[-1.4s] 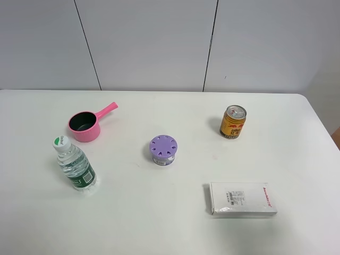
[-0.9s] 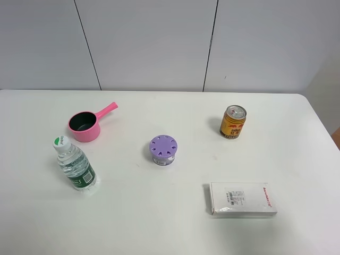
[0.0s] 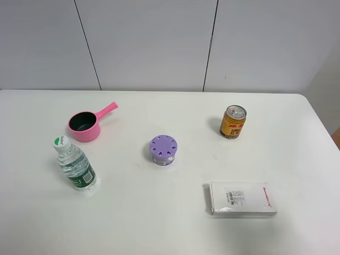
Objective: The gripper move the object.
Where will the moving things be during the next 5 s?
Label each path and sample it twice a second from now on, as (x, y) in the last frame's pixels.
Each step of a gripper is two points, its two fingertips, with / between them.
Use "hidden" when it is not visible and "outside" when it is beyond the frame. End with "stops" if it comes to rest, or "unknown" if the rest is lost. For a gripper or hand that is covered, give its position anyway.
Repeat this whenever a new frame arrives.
purple-lidded air freshener jar: (163, 150) (163, 150) (163, 150) (163, 150) (163, 150) (163, 150) (163, 150) (163, 150) (160, 144) (130, 116) (86, 102)
black robot gripper: outside (11, 83)/(13, 73) (83, 86)/(87, 77) (148, 109)/(153, 101) (170, 134)/(175, 128) (169, 147)/(181, 140) (168, 159)/(180, 149) (166, 163)/(180, 151) (163, 156)/(177, 142) (133, 126)/(147, 112) (90, 108)/(103, 99)

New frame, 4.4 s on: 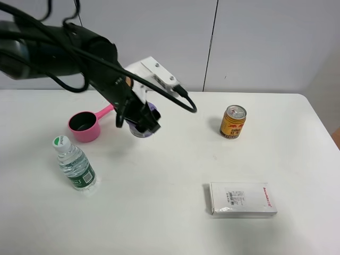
purple-lidded air freshener jar: (142, 120) (98, 106) (72, 101) (79, 113) (78, 114) (79, 115) (82, 120) (84, 124) stops
black robot gripper: (145, 131)/(159, 115) (102, 113)/(115, 103) (77, 104)/(89, 99) (83, 116)/(96, 111) (82, 116)/(95, 111) (82, 118)/(95, 113) (85, 120)/(99, 116) (84, 104)/(97, 99) (60, 67)/(73, 60) outside outside

